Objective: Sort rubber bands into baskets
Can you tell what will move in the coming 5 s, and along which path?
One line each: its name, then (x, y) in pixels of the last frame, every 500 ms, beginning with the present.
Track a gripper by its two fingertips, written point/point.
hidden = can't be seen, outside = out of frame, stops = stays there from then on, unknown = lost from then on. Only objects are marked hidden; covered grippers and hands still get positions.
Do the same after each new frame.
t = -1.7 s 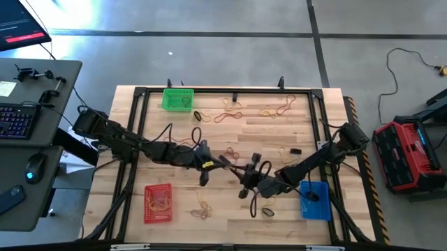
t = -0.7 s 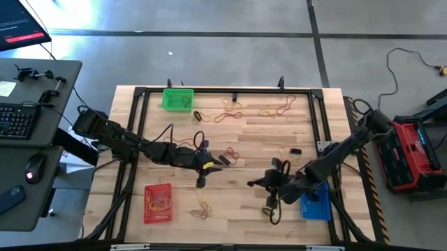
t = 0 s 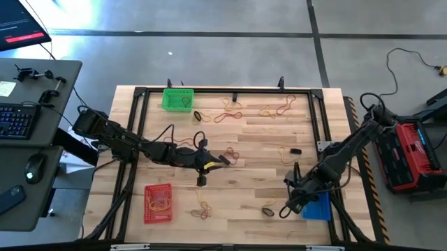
robot's left gripper: (222, 163)/(222, 167) (222, 163)/(222, 167) (222, 163)/(222, 167) (222, 163)/(222, 167) (222, 163)/(222, 167) (219, 166)/(219, 168) (204, 170)/(204, 171) (192, 154)/(192, 155) (184, 141)/(184, 141) (182, 138)/(182, 141) (182, 138)/(183, 143)
robot's right gripper: (294, 201)/(294, 201) (308, 203)/(308, 203) (312, 194)/(313, 194) (309, 193)/(313, 190) (310, 195)/(315, 191) (294, 181)/(294, 180) (272, 166)/(272, 165) (252, 162)/(252, 161) (238, 163)/(238, 163) (228, 164)/(228, 164) (225, 165)/(225, 165)

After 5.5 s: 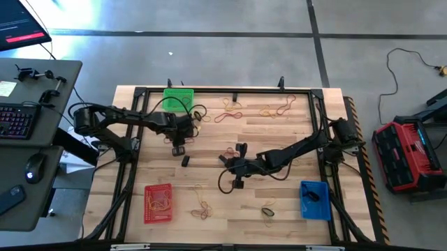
red rubber band: (180, 142) hidden hidden hidden hidden hidden hidden hidden hidden (180, 103) hidden
robot's left gripper: (183, 141)/(183, 142) (180, 129)/(180, 129) (182, 101)/(182, 101) (177, 87)/(177, 87) (176, 82)/(176, 82) (178, 92)/(178, 92) (176, 98)/(176, 98) (179, 102)/(179, 102) (178, 101)/(179, 102) (183, 93)/(184, 94) (191, 94)/(191, 94)
robot's right gripper: (225, 165)/(225, 165) (223, 157)/(223, 157) (222, 152)/(222, 152) (221, 153)/(221, 153) (221, 153)/(221, 153) (221, 154)/(221, 154) (221, 155)/(221, 155) (221, 158)/(221, 158) (220, 158)/(220, 158) (219, 156)/(219, 156) (217, 152)/(217, 152)

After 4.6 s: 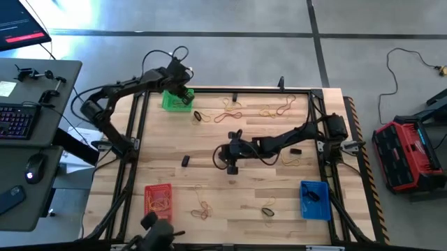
robot's left gripper: (185, 91)/(186, 92) (192, 97)/(192, 97) (198, 112)/(199, 113) (200, 119)/(200, 119) (201, 121)/(201, 122) (201, 122)/(201, 122) (201, 122)/(201, 123) stops
robot's right gripper: (219, 155)/(219, 155) (217, 150)/(217, 150) (232, 137)/(232, 137) (260, 119)/(260, 119) (255, 114)/(257, 111) (240, 109)/(242, 105) (238, 108)/(240, 104) (237, 108)/(238, 105) (238, 108)/(238, 108) (232, 108)/(232, 108) (237, 110)/(238, 107)

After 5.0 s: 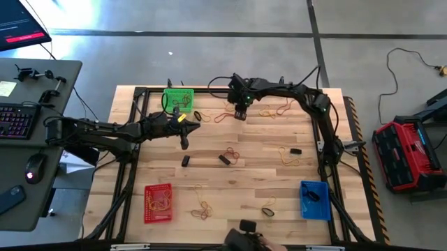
yellow rubber band: (231, 105) (231, 105) (229, 106) (228, 106) (218, 117) (213, 122) (212, 123) (211, 125) (206, 130) (197, 144) (185, 163)
robot's left gripper: (200, 125)/(200, 126) (200, 125)/(200, 126) (200, 125)/(200, 126) (201, 125)/(202, 128) (206, 125)/(208, 131) (213, 125)/(216, 132) (214, 129)/(214, 129) (211, 128)/(211, 128) (203, 128)/(203, 128) (195, 141)/(195, 141) (186, 164)/(186, 164)
robot's right gripper: (237, 110)/(238, 107) (238, 110)/(238, 109) (234, 106)/(234, 106) (226, 103)/(226, 103) (216, 113)/(216, 113) (213, 119)/(213, 119) (213, 119)/(213, 119) (215, 120)/(215, 119) (215, 121)/(215, 119) (215, 133)/(215, 133) (217, 141)/(217, 141)

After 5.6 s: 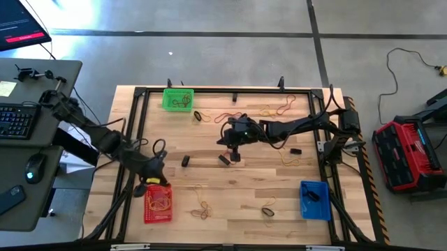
yellow rubber band: (170, 187) (164, 195) (160, 198) (159, 199) (159, 201) (159, 204) (159, 205) hidden (161, 207) stops
robot's left gripper: (168, 186)/(168, 186) (163, 195)/(163, 195) (155, 202)/(155, 202) (152, 203)/(152, 203) (159, 203)/(159, 203) (159, 206)/(159, 206) (161, 205)/(161, 205) (160, 203)/(160, 203) (159, 203)/(158, 205) (153, 199)/(152, 205) (158, 198)/(158, 199)

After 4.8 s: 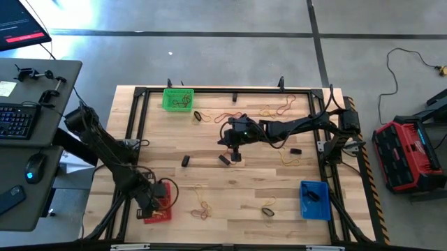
robot's left gripper: (152, 200)/(152, 201) (162, 192)/(162, 192) (172, 190)/(172, 190) (174, 191)/(174, 191) (186, 186)/(186, 186) (201, 167)/(201, 167) (213, 164)/(213, 164) (216, 158)/(216, 158) stops
robot's right gripper: (218, 143)/(218, 143) (219, 144)/(219, 144) (220, 144)/(220, 144) (222, 143)/(222, 143) (226, 144)/(226, 144) (253, 150)/(253, 150) (276, 157)/(276, 157) (280, 145)/(281, 144) (279, 116)/(282, 114) (282, 113)/(286, 111) (279, 116)/(281, 113)

